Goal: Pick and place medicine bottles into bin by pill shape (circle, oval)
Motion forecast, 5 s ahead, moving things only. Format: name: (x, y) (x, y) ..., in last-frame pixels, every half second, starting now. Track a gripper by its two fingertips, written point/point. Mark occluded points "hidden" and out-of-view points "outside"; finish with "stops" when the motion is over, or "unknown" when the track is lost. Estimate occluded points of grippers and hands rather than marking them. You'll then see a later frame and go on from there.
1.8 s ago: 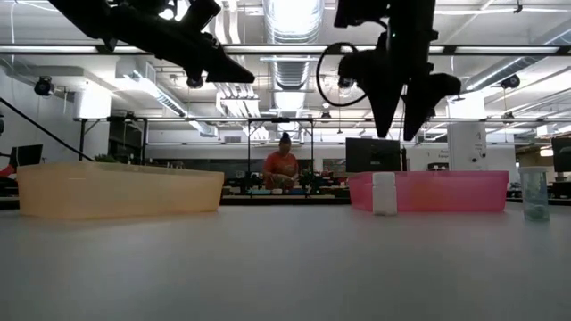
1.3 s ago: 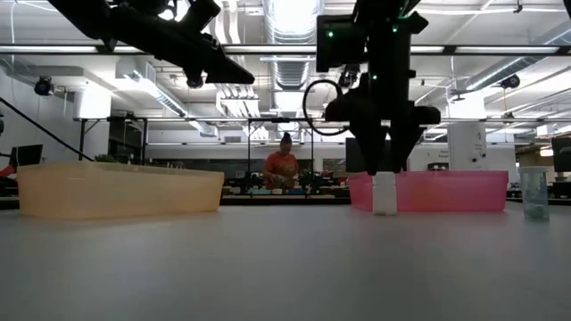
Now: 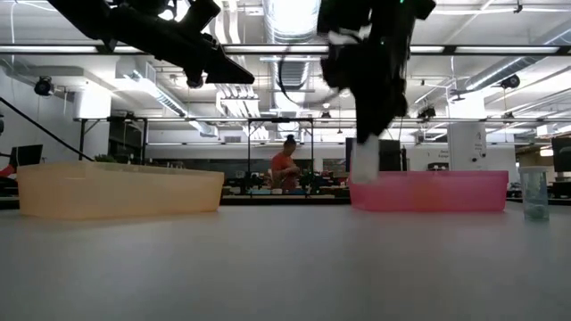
white pill bottle: (365, 160) (290, 35) hidden hidden hidden hidden hidden (361, 119) (393, 132) (393, 160) hidden
robot's right gripper: (360, 146)/(365, 150) (299, 23)/(296, 37) outside outside outside outside outside (358, 104)/(367, 109) (386, 121)/(394, 121) (387, 148)/(394, 148) (382, 174)/(388, 173)

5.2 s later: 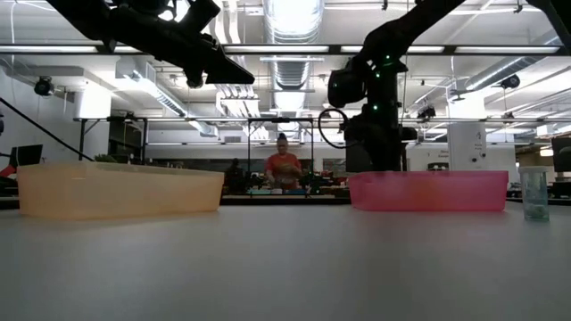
clear bottle with green pills: (534, 193) (534, 193) (534, 193) (534, 193) (534, 193) (534, 193) (534, 193) (527, 190) (476, 177) (394, 180) (379, 192)
robot's right gripper: (380, 177)/(387, 176) (378, 175)/(389, 173) (369, 136)/(382, 138) (392, 101)/(406, 113) (503, 140)/(517, 142) (529, 161)/(550, 163) (520, 177)/(541, 177) (525, 177)/(536, 177) (470, 160)/(482, 162) (382, 163)/(389, 166) (374, 176)/(380, 177)

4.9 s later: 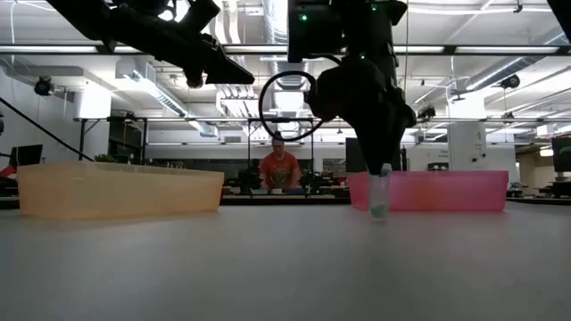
robot's left gripper: (251, 77)/(252, 80) (251, 77)/(252, 80) (251, 77)/(252, 80) (251, 76)/(252, 79) (253, 69)/(256, 68) (276, 48)/(279, 44) (318, 57)/(322, 54) (316, 88)/(318, 85) (360, 124)/(365, 123) (379, 138)/(386, 135) (379, 147)/(388, 144)
robot's right gripper: (373, 175)/(379, 176) (370, 175)/(380, 178) (372, 149)/(379, 151) (371, 120)/(370, 128) (367, 49)/(361, 56) outside outside outside outside stops

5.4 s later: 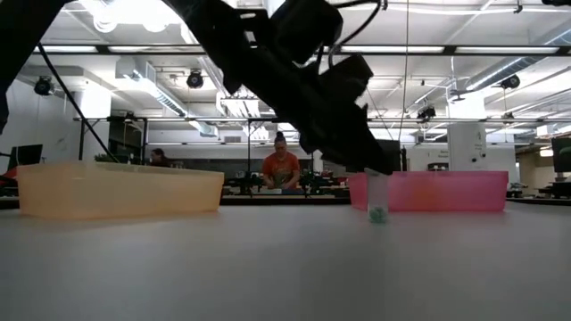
clear bottle with green pills: (377, 193) (377, 193) (338, 160) (246, 127) (174, 130) (146, 161) hidden hidden hidden hidden hidden
robot's left gripper: (379, 169)/(389, 167) (380, 175)/(388, 174) (354, 152)/(359, 152) (254, 105)/(258, 103) (174, 120)/(178, 117) (144, 144)/(151, 143) (144, 174)/(151, 175) (144, 179)/(151, 180) (140, 177)/(153, 179) (165, 131)/(174, 130) (214, 57)/(219, 52)

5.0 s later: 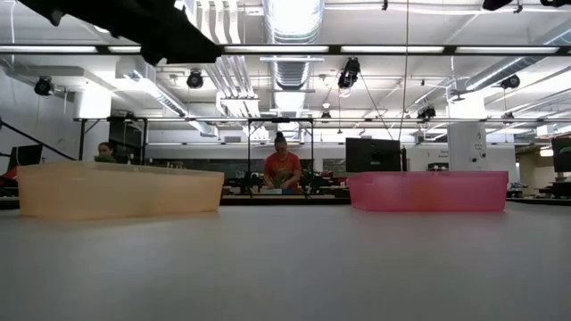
clear bottle with red pills: hidden hidden hidden hidden hidden hidden hidden hidden hidden (507, 108) (472, 120)
robot's left gripper: (214, 57)/(219, 52) (225, 61)/(230, 56) (225, 62)/(231, 57) (225, 60)/(231, 55) (227, 25)/(233, 20) (227, 30)/(233, 26) stops
robot's right gripper: outside outside (465, 13)/(459, 38) outside outside outside outside outside outside (558, 105)/(564, 111) (465, 104)/(467, 104)

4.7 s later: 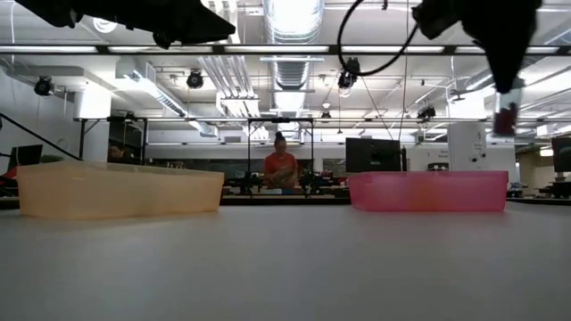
clear bottle with red pills: (507, 108) (449, 128) (443, 156) (448, 177) (451, 186) (455, 190) stops
robot's left gripper: (227, 34)/(233, 30) (227, 34)/(233, 30) (227, 35)/(233, 30) (227, 35)/(233, 31) (227, 36)/(233, 32) (227, 36)/(233, 32) (227, 36)/(233, 32) (227, 36)/(233, 32) (221, 29)/(218, 23) (180, 17)/(174, 10) (161, 39)/(156, 35)
robot's right gripper: (508, 94)/(511, 96) (448, 116)/(449, 115) (437, 143)/(439, 142) (442, 168)/(444, 167) (454, 175)/(455, 174) (450, 181)/(453, 178) (431, 164)/(436, 161) (377, 78)/(379, 82) (418, 29)/(412, 32) (456, 21)/(451, 24) (458, 52)/(451, 55)

